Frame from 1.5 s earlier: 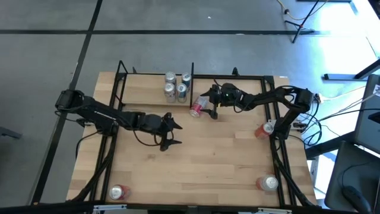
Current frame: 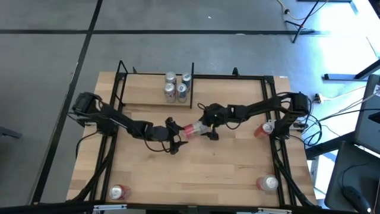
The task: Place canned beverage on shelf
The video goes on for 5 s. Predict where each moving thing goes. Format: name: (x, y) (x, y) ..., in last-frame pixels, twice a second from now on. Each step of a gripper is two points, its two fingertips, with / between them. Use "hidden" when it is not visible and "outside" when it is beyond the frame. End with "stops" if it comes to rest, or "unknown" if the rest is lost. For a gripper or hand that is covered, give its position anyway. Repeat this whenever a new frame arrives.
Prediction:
silver and pink can: (195, 129) (199, 126) (202, 124) (212, 123) (227, 129) (230, 137) (229, 140) (228, 140) hidden (228, 140) (228, 140)
robot's left gripper: (186, 130)/(188, 141) (190, 126)/(193, 138) (183, 132)/(185, 144) (179, 139)/(179, 151) (179, 141)/(178, 154) (179, 141)/(178, 154) (179, 141)/(178, 154) (179, 141)/(178, 154) (183, 141)/(182, 154) (204, 140)/(206, 154) (221, 141)/(226, 154)
robot's right gripper: (201, 135)/(199, 122) (199, 137)/(197, 125) (203, 131)/(202, 121) (214, 125)/(216, 115) (232, 135)/(235, 126) (234, 146)/(237, 136) (234, 147)/(237, 135) (231, 147)/(234, 133) (230, 144)/(233, 129) (240, 141)/(246, 127) (238, 136)/(244, 122)

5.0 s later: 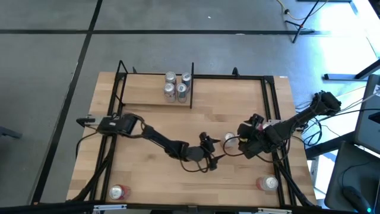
silver and pink can: (228, 140) (228, 141) (227, 142) (227, 142) (227, 142) (227, 141) (226, 141) (226, 141) (225, 141) (222, 136) (220, 141)
robot's left gripper: (221, 141)/(226, 154) (221, 136)/(227, 147) (222, 142)/(227, 155) (220, 145)/(224, 158) (217, 136)/(223, 148) (214, 138)/(220, 150) (218, 139)/(224, 151) (219, 140)/(224, 152) (219, 137)/(226, 150) (219, 129)/(227, 141) (221, 135)/(225, 143)
robot's right gripper: (238, 136)/(244, 122) (234, 138)/(240, 125) (235, 140)/(240, 126) (237, 140)/(242, 126) (234, 140)/(240, 127) (233, 146)/(238, 132) (234, 142)/(239, 128) (234, 141)/(239, 127) (234, 139)/(239, 125) (229, 143)/(234, 128) (230, 146)/(234, 132)

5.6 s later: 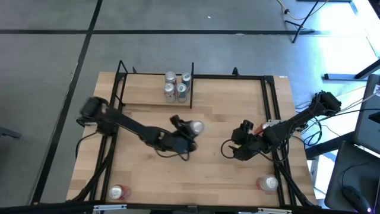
silver and pink can: (195, 129) (167, 110) (157, 95) (155, 83) (156, 83) (157, 83) (154, 84) stops
robot's left gripper: (193, 121)/(198, 130) (164, 104)/(169, 111) (152, 89)/(158, 96) (153, 80)/(159, 86) (155, 79)/(161, 85) (155, 80)/(161, 86) (153, 77)/(161, 86) (150, 74)/(159, 85) (161, 93)/(165, 105) (171, 120)/(174, 134) (181, 144)/(180, 159)
robot's right gripper: (229, 145)/(234, 131) (220, 147)/(225, 132) (212, 142)/(217, 128) (209, 136)/(215, 123) (207, 130)/(214, 117) (207, 127)/(214, 114) (207, 128)/(213, 115) (207, 129)/(213, 116) (204, 129)/(210, 115) (209, 140)/(213, 125) (228, 161)/(230, 145)

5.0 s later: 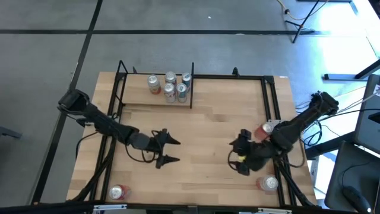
silver and red can: (267, 183) (267, 183) (267, 183) (267, 183) (246, 176) (224, 161) (214, 155) hidden hidden (213, 154) (213, 153)
robot's left gripper: (181, 144)/(180, 159) (191, 162)/(189, 179) (193, 173)/(191, 191) (193, 174)/(190, 192) (193, 174)/(190, 192) (193, 174)/(190, 192) (193, 175)/(189, 193) (193, 172)/(191, 190) (192, 161)/(196, 177) (204, 148)/(212, 162) (197, 140)/(206, 153)
robot's right gripper: (228, 161)/(230, 145) (256, 178)/(263, 165) (265, 189)/(275, 176) (266, 190)/(274, 178) (256, 183)/(261, 175) (227, 163)/(231, 155) (216, 156)/(220, 148) (214, 159)/(220, 145) (228, 161)/(233, 145) (228, 156)/(235, 141) (228, 157)/(234, 142)

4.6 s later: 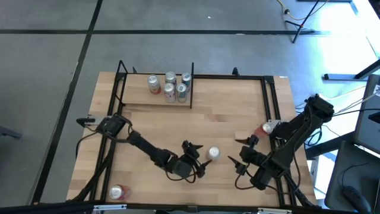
silver and red can: (213, 154) (213, 152) (213, 150) (213, 147) (213, 147) (213, 147) (213, 147) (213, 146) (197, 141) (176, 127) (154, 111)
robot's left gripper: (204, 146)/(212, 160) (194, 138)/(204, 150) (203, 145)/(210, 159) (195, 133)/(205, 145) (204, 140)/(210, 156) (214, 137)/(219, 152) (213, 137)/(218, 152) (214, 139)/(217, 149) (201, 135)/(204, 145) (162, 116)/(167, 125) (148, 102)/(153, 111)
robot's right gripper: (228, 156)/(235, 141) (228, 157)/(234, 143) (227, 158)/(233, 143) (227, 158)/(233, 143) (226, 158)/(233, 143) (226, 158)/(233, 143) (226, 158)/(233, 143) (226, 158)/(232, 143) (226, 159)/(232, 144) (224, 153)/(231, 139) (221, 134)/(230, 122)

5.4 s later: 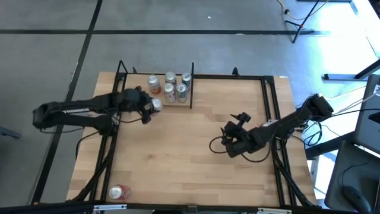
silver and red can: (156, 106) (156, 99) (157, 92) (157, 93) (156, 93) stops
robot's left gripper: (155, 100)/(158, 108) (154, 88)/(158, 96) (157, 85)/(160, 92) (156, 86)/(160, 94) (156, 85)/(161, 95) (154, 79)/(160, 90) (131, 81)/(142, 90) (136, 86)/(146, 94) (145, 102)/(151, 113) (154, 136)/(158, 148) (136, 165)/(145, 179)
robot's right gripper: (221, 127)/(231, 115) (222, 124)/(231, 112) (219, 124)/(228, 113) (219, 124)/(228, 113) (219, 124)/(228, 113) (219, 125)/(228, 113) (217, 125)/(226, 113) (217, 126)/(225, 113) (215, 126)/(224, 114) (213, 131)/(220, 118) (210, 153)/(215, 138)

